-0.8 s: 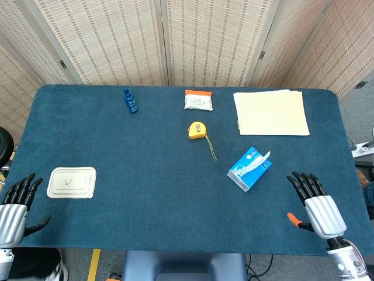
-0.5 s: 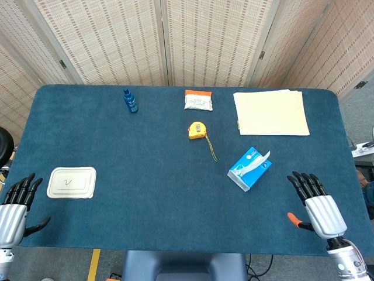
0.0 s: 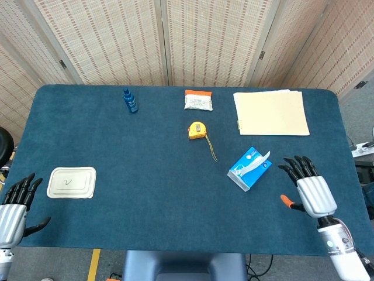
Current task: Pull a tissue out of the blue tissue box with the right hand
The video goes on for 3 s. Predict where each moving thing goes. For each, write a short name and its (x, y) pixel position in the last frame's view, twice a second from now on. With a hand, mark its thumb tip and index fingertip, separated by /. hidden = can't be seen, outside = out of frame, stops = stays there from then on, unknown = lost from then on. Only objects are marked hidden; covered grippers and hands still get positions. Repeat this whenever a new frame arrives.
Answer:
white tissue: (251, 166) (251, 166) (250, 166) (251, 165) (251, 184) (260, 202) (273, 209)
right robot hand: (282, 196)/(279, 166) (265, 177)/(262, 155) (257, 169)/(256, 158) (257, 164)/(256, 156) (266, 187)/(264, 181) (275, 205)/(272, 192) (280, 206)/(275, 179)

